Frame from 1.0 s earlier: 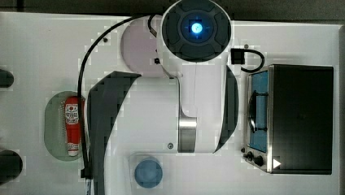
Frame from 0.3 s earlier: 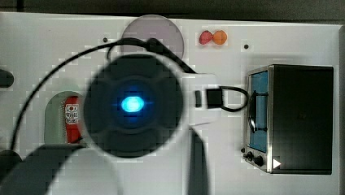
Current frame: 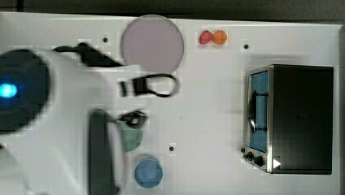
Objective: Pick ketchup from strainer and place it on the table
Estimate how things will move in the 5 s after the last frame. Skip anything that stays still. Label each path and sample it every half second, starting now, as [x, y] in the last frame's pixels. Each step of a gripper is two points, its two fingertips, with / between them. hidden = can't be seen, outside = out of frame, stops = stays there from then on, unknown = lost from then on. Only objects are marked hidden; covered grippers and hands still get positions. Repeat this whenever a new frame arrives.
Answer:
red ketchup bottle: hidden [74, 123] [74, 123] [74, 123] [74, 123] hidden [73, 123] [57, 120] [66, 107] hidden hidden
gripper: [133, 114]/[99, 94] [81, 128]/[49, 120] [54, 134]/[24, 133] [73, 132]/[47, 131] [84, 125]/[60, 124] [84, 120]/[61, 118] [78, 121]/[62, 120] [68, 127]/[50, 124] [61, 112]/[40, 107] [140, 77]/[120, 71] [227, 84]/[209, 74]

